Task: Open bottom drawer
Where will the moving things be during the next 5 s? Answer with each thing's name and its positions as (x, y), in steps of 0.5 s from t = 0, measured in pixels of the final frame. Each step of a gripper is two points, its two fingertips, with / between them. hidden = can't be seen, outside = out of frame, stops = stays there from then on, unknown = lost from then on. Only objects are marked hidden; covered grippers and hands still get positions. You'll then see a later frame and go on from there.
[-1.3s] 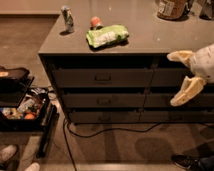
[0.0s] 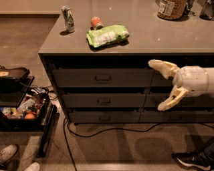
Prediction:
robot gripper: (159, 108)/(150, 63) (156, 108)/(147, 62) (152, 107)/(145, 62) (144, 106)/(135, 60) (142, 102)/(126, 56) (144, 99)/(127, 53) (138, 101)/(130, 54) (134, 103)/(129, 58) (127, 106)/(130, 61) (122, 109)/(131, 63) (121, 109)/(130, 62)

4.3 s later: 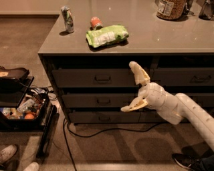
robot gripper: (122, 110)/(131, 63) (121, 109)/(130, 62) (116, 109)/(125, 64) (107, 108)/(117, 70) (103, 108)/(114, 73) (103, 110)/(117, 80) (105, 113)/(122, 90) (105, 113)/(122, 91) (104, 115)/(121, 94) (105, 118)/(124, 99) (105, 118)/(124, 100)

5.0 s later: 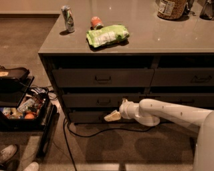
robot gripper: (105, 118)/(124, 100) (104, 121)/(122, 104) (104, 124)/(121, 108) (102, 126)/(119, 110) (101, 126)/(117, 110) (101, 127)/(118, 110) (102, 127)/(118, 111) (101, 123)/(116, 108) (101, 122)/(116, 108) (100, 122)/(116, 109) (100, 121)/(115, 109)

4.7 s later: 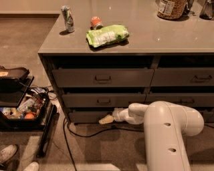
robot gripper: (100, 122)/(116, 109) (100, 121)/(115, 109) (100, 122)/(114, 110) (99, 122)/(113, 110) (99, 122)/(113, 111) (100, 121)/(113, 111) (99, 120)/(112, 109) (99, 118)/(112, 109) (100, 117)/(113, 109) (101, 115)/(109, 110) (101, 114)/(108, 110)

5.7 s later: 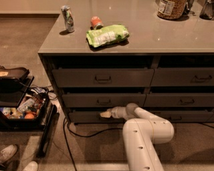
robot gripper: (101, 115)/(108, 110) (99, 117)/(111, 110) (98, 120)/(111, 111) (98, 122)/(111, 112) (99, 122)/(111, 113) (100, 120)/(109, 113) (104, 116)/(107, 114) (106, 115)/(107, 114) (105, 115)/(106, 114) stops

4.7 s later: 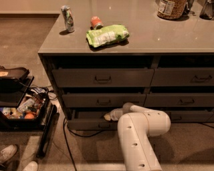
dark gray drawer: (104, 120) (104, 120) (104, 121) (104, 121) (104, 122) (104, 122) (104, 123) (104, 123) (104, 124) stops
robot gripper: (104, 116)/(106, 115) (104, 117)/(106, 116) (104, 118)/(106, 116) (104, 119)/(106, 117) (104, 120)/(106, 118) (105, 120)/(106, 119) (104, 121)/(106, 119) (105, 122)/(106, 120) (105, 123)/(107, 122) (105, 124)/(107, 123) (106, 126)/(107, 124)

